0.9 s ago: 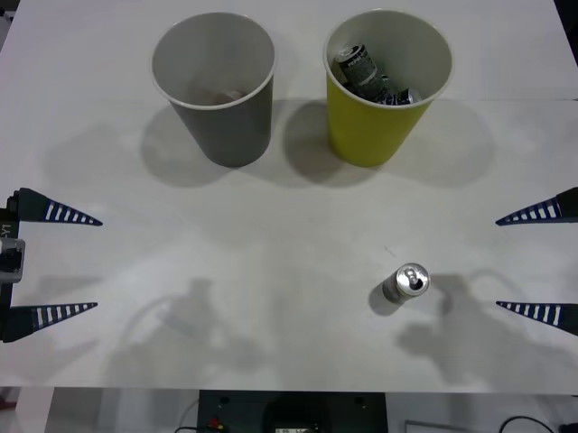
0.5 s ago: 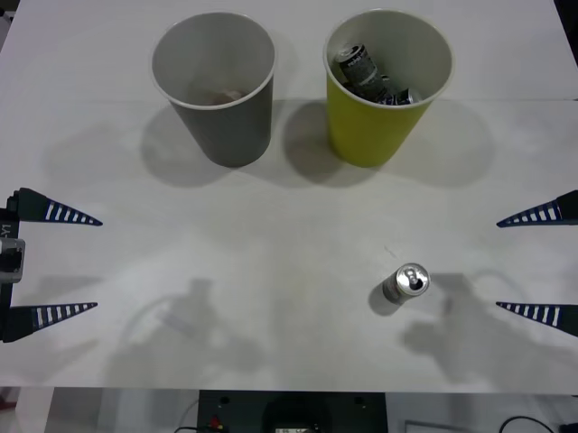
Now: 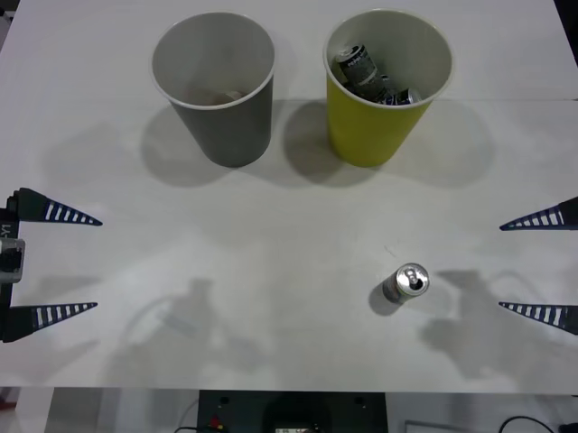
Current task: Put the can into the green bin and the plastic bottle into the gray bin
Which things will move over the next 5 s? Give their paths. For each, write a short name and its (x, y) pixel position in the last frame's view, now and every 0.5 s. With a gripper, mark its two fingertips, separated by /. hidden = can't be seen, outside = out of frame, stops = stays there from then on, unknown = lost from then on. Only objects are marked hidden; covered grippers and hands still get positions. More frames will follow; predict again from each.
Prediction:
dark soda can with silver top: (406, 283) (406, 283) (406, 283) (406, 283) (406, 283) (406, 283) (406, 283) (408, 284) (412, 276) (414, 257) (422, 239)
right gripper: (499, 228)/(499, 303) (488, 238)/(487, 310) (470, 244)/(467, 312) (451, 249)/(447, 314) (432, 251)/(424, 313) (406, 253)/(395, 313) (396, 257)/(387, 307) (394, 272)/(389, 297) (398, 271)/(393, 288) (400, 251)/(397, 267) (407, 233)/(405, 247)

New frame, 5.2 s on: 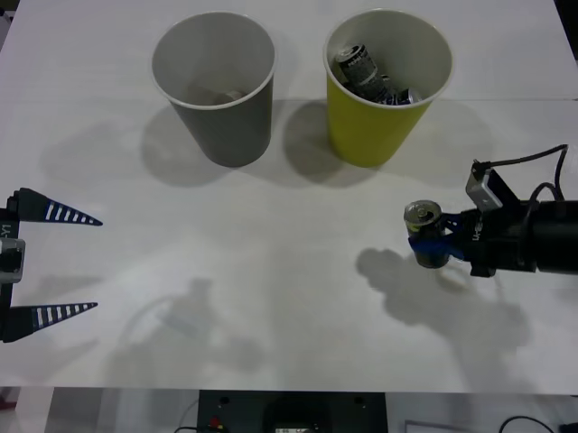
dark soda can with silver top: (427, 234) (448, 207) (460, 157) (466, 97) (439, 46) (408, 26) (392, 35) (383, 56) (374, 77) (371, 82) (371, 82)
right gripper: (411, 226)/(408, 240) (429, 199)/(426, 211) (437, 153)/(435, 163) (441, 98)/(440, 106) (413, 48)/(414, 56) (383, 30)/(384, 38) (391, 32)/(389, 49) (425, 34)/(416, 70) (460, 36)/(443, 91) (484, 84)/(480, 154) (503, 146)/(511, 224)

